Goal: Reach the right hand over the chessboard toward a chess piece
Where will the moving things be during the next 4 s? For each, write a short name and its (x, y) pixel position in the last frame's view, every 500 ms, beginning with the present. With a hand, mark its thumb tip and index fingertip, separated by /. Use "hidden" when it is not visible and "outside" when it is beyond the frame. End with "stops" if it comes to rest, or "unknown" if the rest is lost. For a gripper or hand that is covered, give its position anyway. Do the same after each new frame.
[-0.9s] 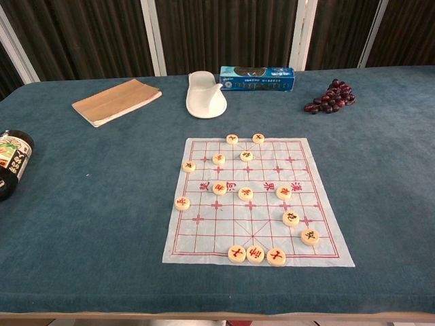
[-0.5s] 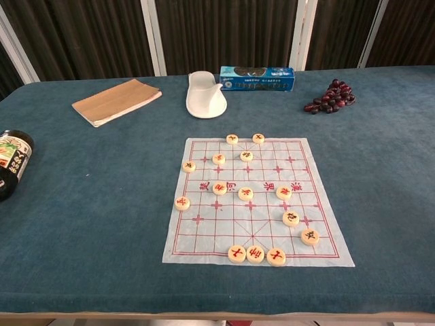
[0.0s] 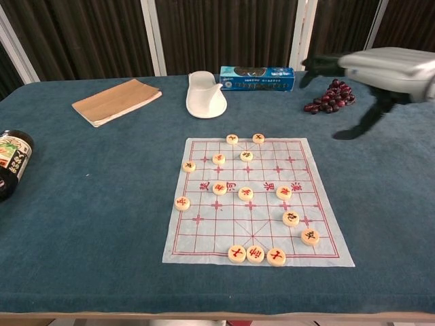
round wooden chess piece with red character: (219, 159) (219, 159) (219, 159) (218, 158) (220, 157) (197, 155) (185, 158) (187, 163) (188, 163)
right robot hand: (334, 137)/(301, 86) (247, 141)/(234, 123) (225, 162)/(216, 147) (217, 165)/(212, 153) (217, 164)/(214, 154) (193, 162)/(191, 151) (181, 165)/(180, 154) (183, 170)/(181, 159) (185, 170)/(181, 158)

